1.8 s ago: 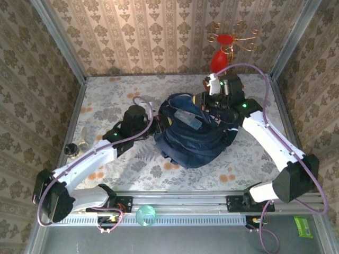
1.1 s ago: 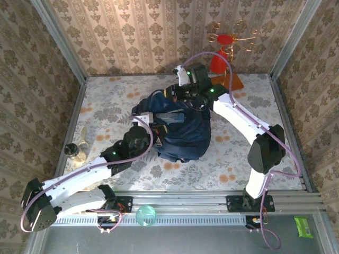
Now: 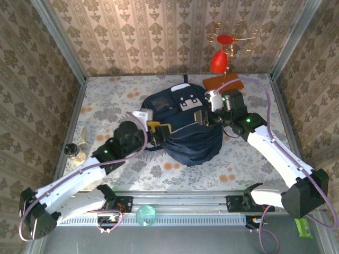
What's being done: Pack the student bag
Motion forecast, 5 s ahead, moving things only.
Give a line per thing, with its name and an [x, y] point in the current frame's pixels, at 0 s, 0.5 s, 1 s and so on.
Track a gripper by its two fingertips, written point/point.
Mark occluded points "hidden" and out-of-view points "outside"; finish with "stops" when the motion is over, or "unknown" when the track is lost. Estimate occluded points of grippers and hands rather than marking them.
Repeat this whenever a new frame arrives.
robot's left gripper: [160, 124]/[170, 126] [154, 113]/[165, 112] [166, 119]/[175, 120] [175, 131]/[183, 132] [179, 129]/[186, 130] [181, 129]/[184, 130] [183, 130]/[183, 130] [183, 130]/[183, 130] [183, 130]/[183, 130] [182, 129]/[183, 129] [178, 128]/[178, 128]
robot's right gripper: [195, 115]/[201, 114] [195, 131]/[201, 130] [206, 128]/[212, 129] [205, 110]/[211, 110] [201, 122]/[208, 121] [196, 144]/[202, 143] [193, 147]/[200, 147] [193, 147]/[197, 147] [194, 146]/[197, 146] [196, 146]/[196, 146] [207, 142]/[207, 142]

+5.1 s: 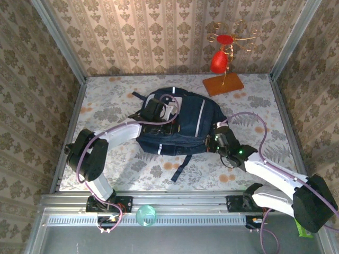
navy blue backpack: [181, 122] [179, 120] [178, 120] [178, 120] [178, 120] [177, 121] [175, 122] [174, 123] [175, 125] [174, 127] [173, 129]
robot's left gripper: [178, 128]/[178, 128] [172, 127]/[172, 127] [172, 127]/[172, 127] [172, 127]/[172, 127] [172, 127]/[172, 127] [170, 126]/[172, 126] [169, 121]/[177, 130] [189, 131]/[191, 141] [188, 139]/[188, 139] [170, 134]/[171, 140] [179, 130]/[183, 143]
robot's right gripper: [209, 141]/[210, 141] [211, 141]/[211, 141] [202, 143]/[208, 141] [198, 141]/[205, 139] [200, 141]/[204, 140] [201, 141]/[202, 140] [195, 143]/[196, 143] [194, 143]/[195, 143] [202, 139]/[202, 139] [203, 133]/[203, 133] [195, 137]/[195, 137]

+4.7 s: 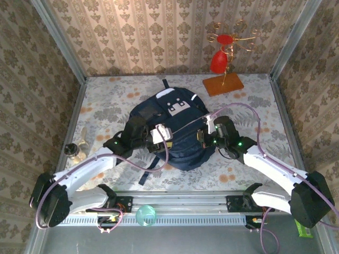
navy blue backpack: [174, 128] [172, 130] [170, 132] [169, 133] [167, 134] [167, 135] [166, 134] [168, 129] [170, 127] stops
robot's left gripper: [167, 129]/[171, 142] [184, 132]/[186, 139] [176, 139]/[177, 140] [166, 130]/[170, 141] [183, 136]/[184, 140] [178, 140]/[178, 141] [173, 138]/[173, 139] [182, 135]/[183, 136] [192, 133]/[193, 136] [148, 105]/[164, 115] [97, 123]/[117, 123]
robot's right gripper: [198, 134]/[199, 134] [193, 138]/[193, 138] [201, 138]/[201, 138] [194, 138]/[194, 138] [188, 142]/[188, 142] [191, 140]/[191, 140] [188, 136]/[188, 136] [204, 131]/[210, 130] [222, 120]/[233, 120] [229, 112]/[250, 114] [232, 125]/[251, 127]

